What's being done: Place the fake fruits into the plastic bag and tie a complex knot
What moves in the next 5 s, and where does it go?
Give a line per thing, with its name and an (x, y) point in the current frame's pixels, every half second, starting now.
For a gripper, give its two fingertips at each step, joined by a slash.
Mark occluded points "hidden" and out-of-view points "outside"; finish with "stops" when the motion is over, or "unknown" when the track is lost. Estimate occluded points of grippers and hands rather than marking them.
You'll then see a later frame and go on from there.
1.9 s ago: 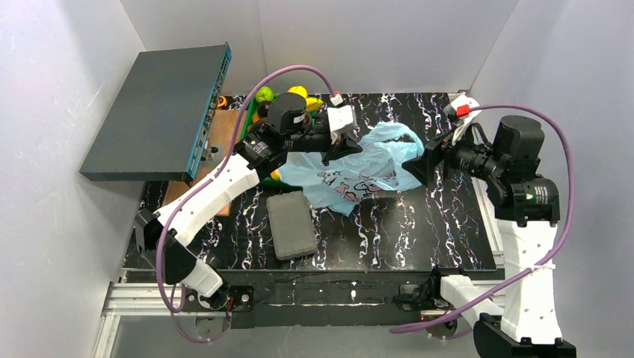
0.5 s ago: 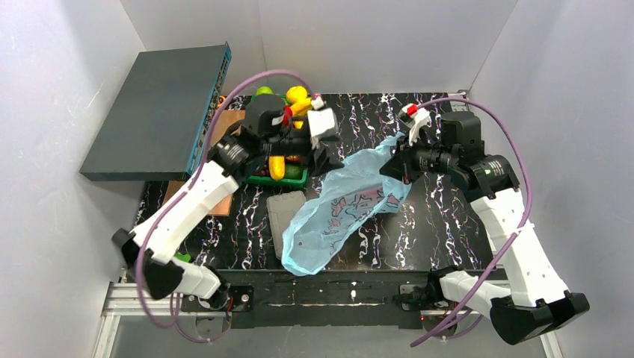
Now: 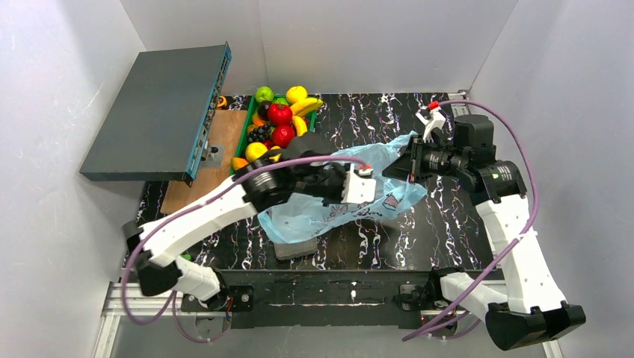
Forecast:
light blue printed plastic bag: (342, 195) (364, 188) (362, 190) (371, 183) (383, 179) (379, 176) (378, 182) stops
long yellow fake fruit: (276, 163) hidden (276, 163) (276, 163) (276, 163) (276, 163) (275, 163) (319, 117) (370, 166) (364, 190) (359, 210)
robot's left gripper: (364, 190)/(363, 195) (314, 180)/(313, 211) (357, 168)/(359, 202) (303, 96)/(321, 116) (268, 133)/(294, 140) (266, 162)/(289, 168) (272, 166)/(282, 167) (320, 119)/(328, 130) (357, 177)/(358, 194) (333, 114)/(347, 136) (273, 135)/(300, 139)
robot's right gripper: (383, 171)/(383, 171) (410, 168)/(410, 168) (396, 177)/(396, 177) (427, 172)/(427, 172) (442, 166)/(442, 166) (432, 169)/(432, 169) (424, 168)/(424, 168) (427, 169)/(427, 169) (425, 174)/(425, 174) (427, 180)/(427, 180) (428, 179)/(428, 179)

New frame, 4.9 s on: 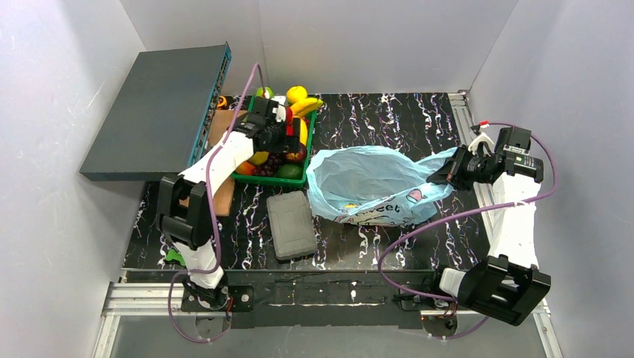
dark maroon fake fruit: (295, 152) hidden hidden (387, 146) (382, 170) (375, 196) stops
bunch of black fake grapes: hidden hidden hidden (260, 133) hidden hidden (260, 133) hidden hidden hidden (297, 116)
robot's left gripper: (274, 148)/(300, 149) (286, 160)/(308, 160) (279, 137)/(300, 139) (376, 143)/(383, 168) (361, 177)/(366, 204) (342, 113)/(357, 143) (258, 117)/(280, 128) (253, 128)/(269, 143) (258, 134)/(261, 137) (252, 107)/(257, 111) (348, 119)/(350, 126)

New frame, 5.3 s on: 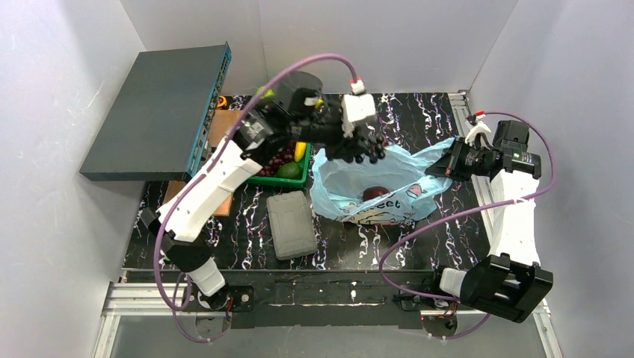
bunch of black fake grapes: (361, 150) (363, 192) (347, 202) (347, 202) (347, 202) (347, 202) (347, 202) (345, 203) hidden (346, 203) (349, 202)
bright red fake apple: hidden (284, 135) (284, 135) (284, 135) (284, 135) (284, 135) (285, 131) (363, 155) (356, 183) (347, 202) (343, 209)
robot's left gripper: (366, 142)/(367, 148) (365, 163)/(371, 193) (299, 71)/(329, 89) (263, 115)/(291, 122) (274, 131)/(300, 136) (275, 132)/(296, 136) (278, 125)/(296, 131) (364, 148)/(369, 172) (352, 172)/(360, 197) (300, 128)/(318, 146) (305, 203)/(312, 228)

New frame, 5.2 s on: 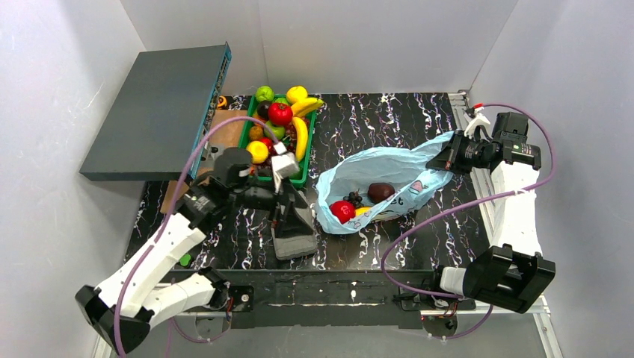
light blue printed plastic bag: (381, 186) (384, 185) (387, 186) (392, 188) stops
long yellow fake fruit: (369, 211) (369, 211) (382, 209) (393, 208) stops
dark maroon fake fruit: (380, 193) (380, 193) (390, 187) (398, 183) stops
bunch of black fake grapes: (351, 202) (352, 202) (363, 202) (372, 203) stops
bright red fake apple: (342, 212) (339, 214) (360, 217) (375, 223) (375, 223) (375, 224) (375, 225) hidden hidden (375, 226) (378, 225)
robot's left gripper: (308, 206)/(314, 230) (345, 205)/(346, 207) (318, 154)/(326, 174) (329, 231)/(333, 257) (366, 225)/(374, 256) (375, 205)/(391, 238) (371, 221)/(384, 256) (385, 217)/(399, 241) (386, 208)/(391, 216) (373, 201)/(378, 237) (387, 197)/(384, 226)
robot's right gripper: (428, 164)/(428, 164) (428, 165)/(428, 165) (433, 148)/(433, 148) (430, 158)/(430, 158) (430, 158)/(430, 158) (430, 159)/(430, 159) (430, 159)/(430, 159) (430, 163)/(430, 163) (430, 164)/(430, 164) stops

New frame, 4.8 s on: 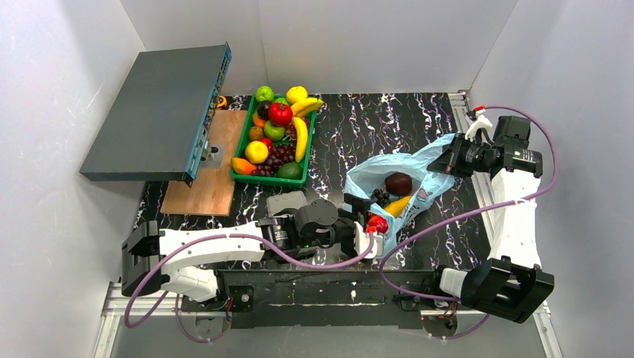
light blue printed plastic bag: (394, 192) (392, 185) (384, 177) (371, 191) (367, 190) (368, 187) (372, 184) (378, 183) stops
dark maroon fake fruit: (398, 183) (398, 183) hidden (371, 190) (371, 189) (371, 187) hidden hidden hidden hidden hidden
bright red fake apple: (376, 225) (378, 225) hidden (353, 188) (351, 187) (350, 185) hidden (360, 187) stops
robot's left gripper: (374, 202)/(374, 236) (386, 202)/(385, 211) (342, 130)/(343, 132) (325, 149)/(326, 149) (320, 147)/(320, 148) (308, 145)/(309, 145) (302, 98)/(320, 121) (418, 130)/(415, 165) (452, 145)/(448, 180) (433, 171)/(431, 201) (453, 152)/(455, 180)
robot's right gripper: (429, 167)/(429, 167) (427, 169)/(429, 170) (438, 156)/(445, 156) (430, 168)/(438, 168) (426, 193)/(434, 192) (443, 166)/(443, 166) (434, 160)/(434, 160) stops

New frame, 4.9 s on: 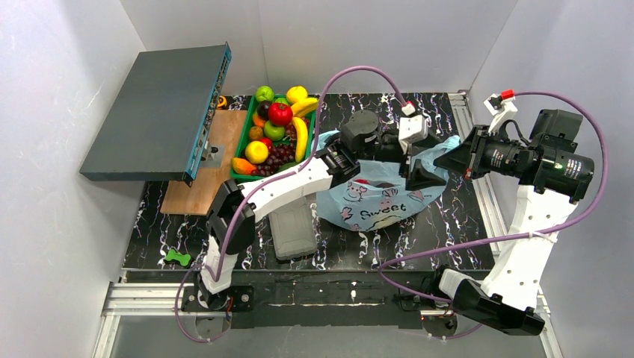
robot's left gripper: (447, 148)/(448, 183) (423, 183)/(424, 191) (410, 185)/(411, 188) (407, 182)/(410, 191) (392, 145)/(403, 170) (332, 107)/(352, 122) (336, 100)/(347, 123) (354, 118)/(356, 138) (352, 123)/(352, 124) (358, 126)/(358, 127) (360, 133)/(361, 134)
robot's right gripper: (435, 160)/(435, 160) (439, 153)/(439, 153) (443, 147)/(443, 147) (443, 144)/(443, 144) (440, 149)/(440, 149) (433, 150)/(453, 157) (442, 131)/(465, 133) (419, 127)/(440, 118) (397, 156)/(415, 139) (354, 162)/(365, 136) (333, 163)/(344, 140)

